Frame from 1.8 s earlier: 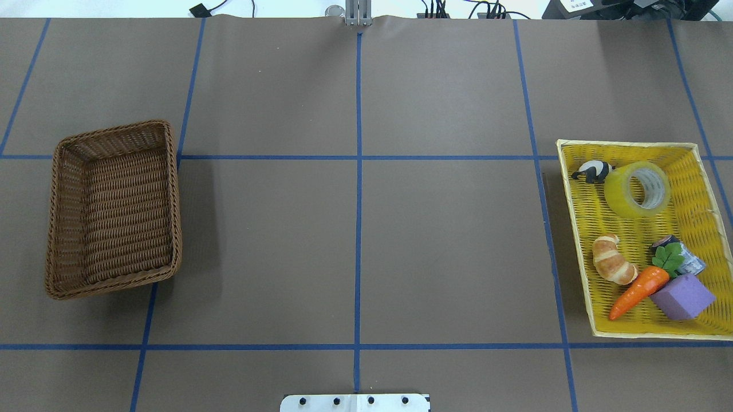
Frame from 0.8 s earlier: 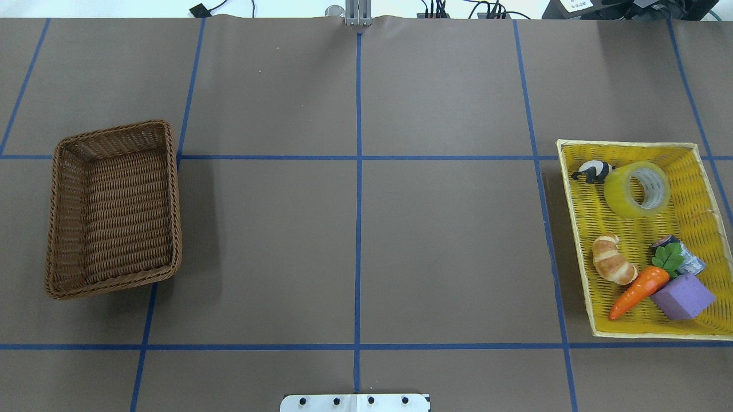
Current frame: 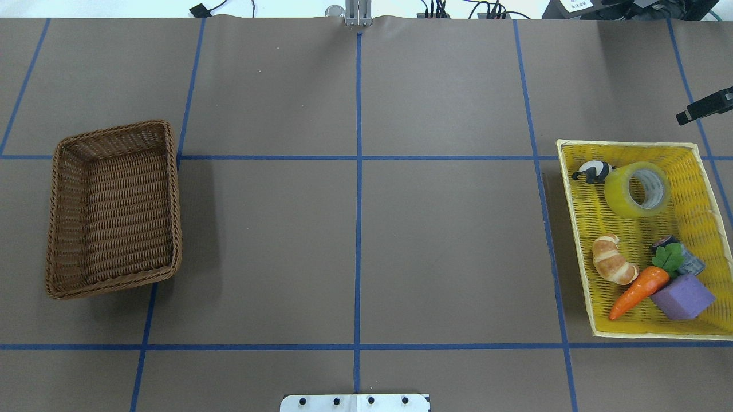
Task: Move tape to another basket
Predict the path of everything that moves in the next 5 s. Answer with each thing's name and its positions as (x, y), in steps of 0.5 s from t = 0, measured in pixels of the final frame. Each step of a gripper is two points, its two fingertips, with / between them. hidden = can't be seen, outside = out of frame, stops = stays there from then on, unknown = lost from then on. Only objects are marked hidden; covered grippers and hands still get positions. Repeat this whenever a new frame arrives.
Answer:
yellow tape roll: (637, 190) (637, 190) (637, 190) (637, 191) (636, 198) (642, 202) (637, 179) (607, 151) (501, 133) (408, 155) (366, 193)
left gripper: outside outside outside outside outside outside outside outside outside (44, 86)/(22, 114) (117, 72)/(110, 113)
right gripper: (677, 119)/(685, 122) (657, 154)/(669, 158) (641, 184)/(655, 187) (641, 198)/(653, 200) (647, 203)/(659, 206) (650, 194)/(659, 198) (644, 172)/(652, 176) (615, 146)/(622, 150) (512, 132)/(519, 138) (421, 159)/(427, 164) (377, 197)/(383, 202)

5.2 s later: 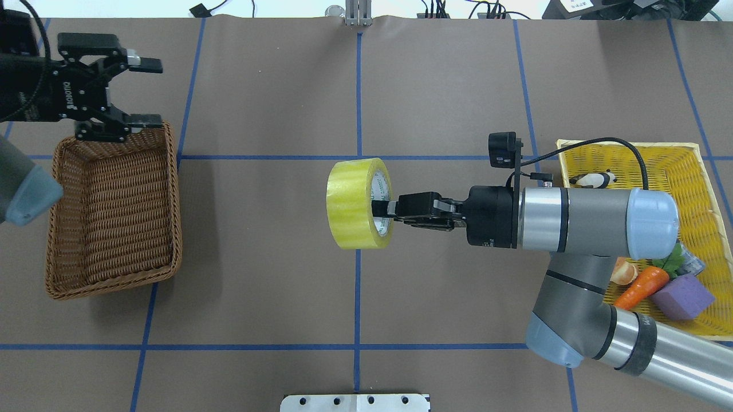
yellow tape roll: (360, 204) (351, 210) (347, 209) (343, 212) (341, 216) (339, 218) (339, 220) (338, 221) (334, 221) (329, 223) (327, 224)
left gripper: (161, 65)/(161, 120) (245, 99)/(252, 161) (286, 122)/(297, 189) (303, 137)/(313, 203) (314, 146)/(321, 207) (326, 156)/(328, 208) (330, 164)/(330, 205) (332, 170)/(332, 203) (333, 175)/(332, 200) (332, 181)/(330, 197) (330, 185)/(328, 198)
right gripper: (371, 208)/(377, 212) (365, 214)/(369, 217) (360, 214)/(365, 217) (357, 217)/(362, 220) (354, 220)/(360, 223) (353, 222)/(359, 225) (352, 223)/(357, 227) (350, 225)/(356, 228) (349, 221)/(355, 227) (346, 210)/(356, 224) (353, 209)/(371, 227)

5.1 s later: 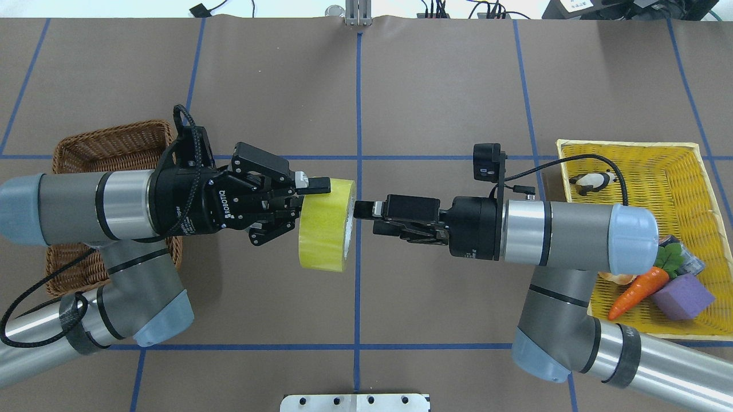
yellow tape roll: (326, 224) (324, 222) (274, 173) (217, 116) (157, 117) (113, 141) (109, 181) (122, 199) stops
left gripper: (330, 185)/(328, 198) (329, 184)/(325, 197) (285, 142)/(281, 154) (235, 94)/(229, 105) (181, 104)/(174, 114) (140, 138)/(132, 144) (134, 178)/(127, 183) (143, 195)/(136, 200) (111, 184)/(104, 188) outside outside
right gripper: (354, 209)/(373, 228) (391, 210)/(410, 224) (456, 156)/(470, 165) (526, 94)/(533, 99) (592, 81)/(598, 86) (626, 99)/(632, 103) (638, 114)/(644, 117) (651, 129)/(657, 132) (689, 144)/(695, 147) outside outside

